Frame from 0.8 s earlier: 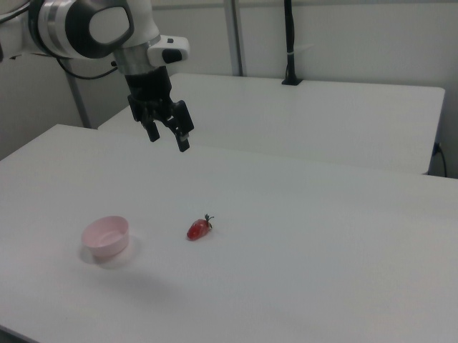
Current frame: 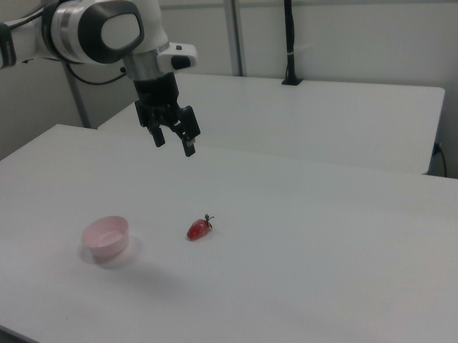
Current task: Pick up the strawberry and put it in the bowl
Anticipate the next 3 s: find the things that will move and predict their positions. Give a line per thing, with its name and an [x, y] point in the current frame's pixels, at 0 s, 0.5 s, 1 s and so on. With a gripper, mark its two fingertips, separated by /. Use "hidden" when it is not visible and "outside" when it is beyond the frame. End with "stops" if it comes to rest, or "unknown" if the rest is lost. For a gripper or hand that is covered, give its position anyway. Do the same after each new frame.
red strawberry: [200, 229] [200, 229] [200, 229] [200, 229] [196, 210] [153, 213] [102, 222]
gripper: [191, 153]/[163, 146] [199, 184]/[171, 180] [214, 220]/[192, 213] [209, 236]/[194, 231] [208, 227]/[198, 223] [151, 196]/[140, 193] [112, 230]/[100, 228]

